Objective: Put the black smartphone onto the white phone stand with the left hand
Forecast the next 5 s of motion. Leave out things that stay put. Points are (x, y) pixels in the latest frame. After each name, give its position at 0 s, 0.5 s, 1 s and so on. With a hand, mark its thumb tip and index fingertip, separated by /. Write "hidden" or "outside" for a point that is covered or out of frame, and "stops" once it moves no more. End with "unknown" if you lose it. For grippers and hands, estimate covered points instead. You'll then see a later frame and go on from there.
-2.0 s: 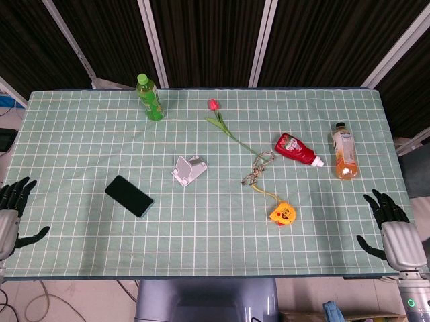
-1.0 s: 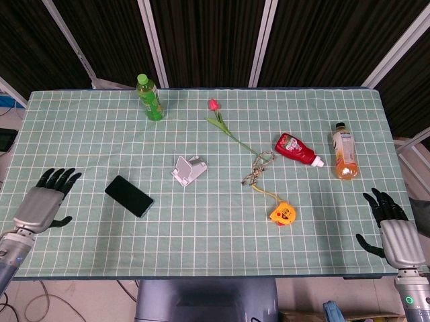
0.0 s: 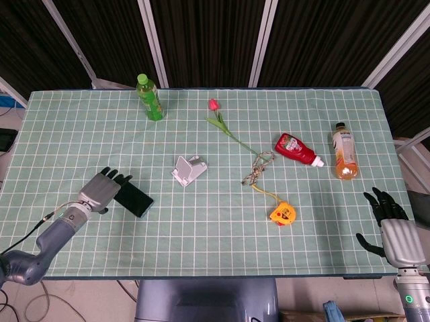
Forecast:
black smartphone: (129, 197) (129, 197) (129, 197) (129, 197) (128, 198) (127, 197) (126, 195) (138, 183) (151, 170) (169, 166) (176, 163)
left robot hand: (107, 210)/(132, 176) (116, 209)/(137, 180) (120, 209)/(140, 182) (122, 210)/(141, 184) (122, 210)/(141, 185) (122, 209)/(140, 184) (122, 207)/(138, 182) (135, 197)/(145, 170) (159, 184)/(157, 157) (174, 179)/(168, 157) (183, 176)/(174, 157)

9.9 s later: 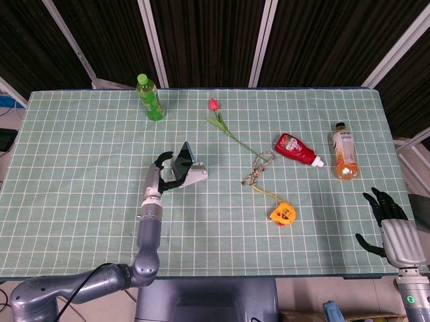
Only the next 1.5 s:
left robot hand: (186, 175)/(173, 153) (188, 176)/(173, 152) (165, 183)/(150, 151) (148, 188)/(133, 151)

